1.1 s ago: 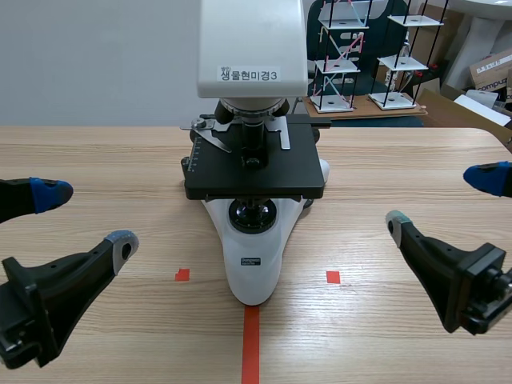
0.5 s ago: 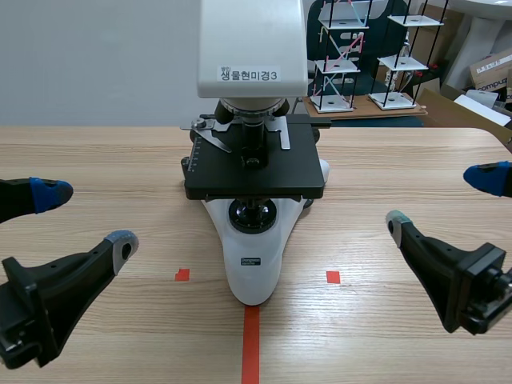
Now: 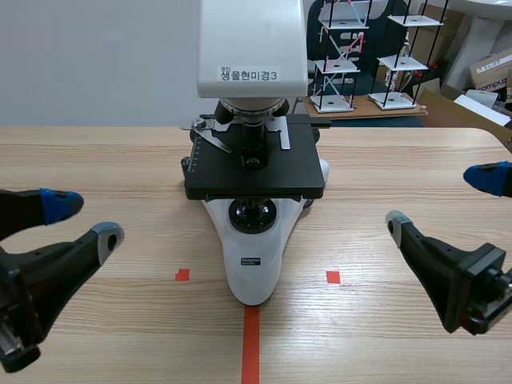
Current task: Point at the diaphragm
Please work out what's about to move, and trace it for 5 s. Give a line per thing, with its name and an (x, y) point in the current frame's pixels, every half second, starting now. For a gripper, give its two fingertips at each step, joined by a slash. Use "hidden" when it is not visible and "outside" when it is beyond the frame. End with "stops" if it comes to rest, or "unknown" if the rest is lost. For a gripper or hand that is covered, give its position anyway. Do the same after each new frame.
left gripper: (80, 202)/(117, 231) (66, 281)/(73, 287) (110, 274)/(115, 280) (153, 267)/(158, 273) (185, 258)/(190, 263) (200, 253)/(205, 258) (202, 255)/(206, 260) (200, 253)/(205, 258) (197, 250)/(201, 255) stops

